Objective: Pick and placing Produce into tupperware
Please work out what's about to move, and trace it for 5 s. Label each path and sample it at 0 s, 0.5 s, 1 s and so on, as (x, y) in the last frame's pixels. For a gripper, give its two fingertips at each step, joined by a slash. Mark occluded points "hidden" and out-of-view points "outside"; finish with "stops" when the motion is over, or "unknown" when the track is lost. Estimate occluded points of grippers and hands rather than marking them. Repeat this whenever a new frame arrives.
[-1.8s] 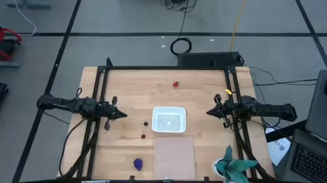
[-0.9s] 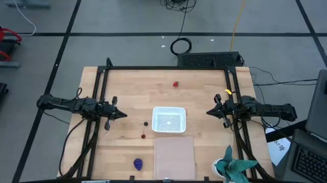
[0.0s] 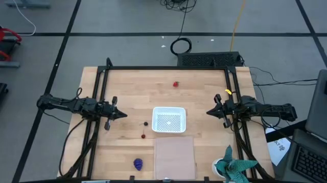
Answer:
robot's left gripper: (127, 116)/(127, 116) (127, 116)/(127, 116) (127, 116)/(127, 116) (127, 116)/(127, 116) (127, 116)/(127, 116) (127, 114)/(127, 114) (127, 110)/(127, 111) (129, 101)/(129, 101) (131, 103)/(131, 103) (134, 104)/(135, 105) (138, 101)/(138, 101)

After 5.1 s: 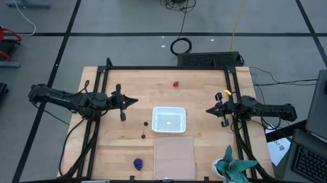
robot's left gripper: (139, 100)/(139, 100) (144, 96)/(144, 96) (144, 100)/(144, 100) (143, 104)/(143, 104) (143, 108)/(143, 108) (144, 110)/(144, 110) (145, 110)/(145, 112) (146, 109)/(146, 119) (146, 113)/(145, 125) (148, 116)/(147, 127) (148, 117)/(147, 128)

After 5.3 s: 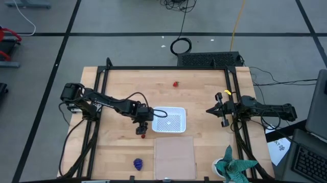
robot's left gripper: (148, 118)/(147, 128) (148, 118)/(147, 129) (147, 119)/(147, 129) (147, 121)/(147, 127) (146, 123)/(146, 126) (145, 118)/(145, 121) (146, 112)/(145, 115) (145, 106)/(145, 109) (145, 102)/(145, 105) (147, 101)/(146, 104) (154, 103)/(154, 106)

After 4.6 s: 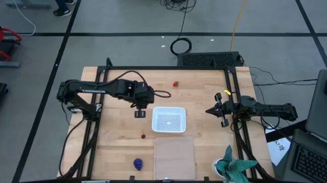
robot's left gripper: (148, 100)/(148, 103) (157, 104)/(157, 107) (167, 109)/(166, 112) (169, 118)/(169, 121) (169, 118)/(169, 121) (167, 115)/(167, 118) (166, 116)/(166, 118) (167, 117)/(167, 120) (167, 118)/(167, 121) (167, 116)/(166, 123) (169, 115)/(168, 120)

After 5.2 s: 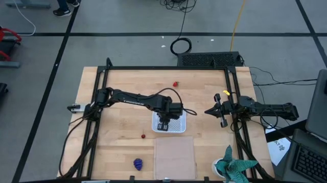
robot's left gripper: (168, 117)/(168, 118) (166, 112)/(166, 112) (162, 105)/(162, 105) (153, 102)/(153, 102) (141, 98)/(141, 98) (135, 96)/(135, 96) (135, 101)/(135, 101) (133, 106)/(133, 106) (133, 106)/(133, 106) (133, 106)/(133, 106) (133, 103)/(133, 103)
robot's right gripper: (205, 112)/(205, 112) (205, 112)/(205, 112) (204, 112)/(204, 112) (204, 112)/(204, 112) (204, 112)/(204, 112) (204, 112)/(204, 112) (204, 112)/(204, 112) (204, 112)/(204, 112) (204, 112)/(204, 112) (204, 109)/(204, 109) (200, 100)/(200, 100)

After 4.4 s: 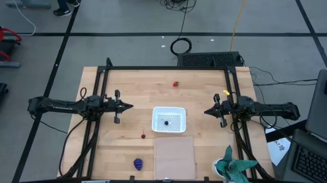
robot's right gripper: (204, 112)/(204, 112) (201, 103)/(201, 103) (193, 93)/(193, 93) (183, 86)/(183, 86) (178, 79)/(178, 79) (175, 76)/(175, 76) (177, 76)/(177, 76) (174, 84)/(174, 81) (174, 86)/(173, 79) stops

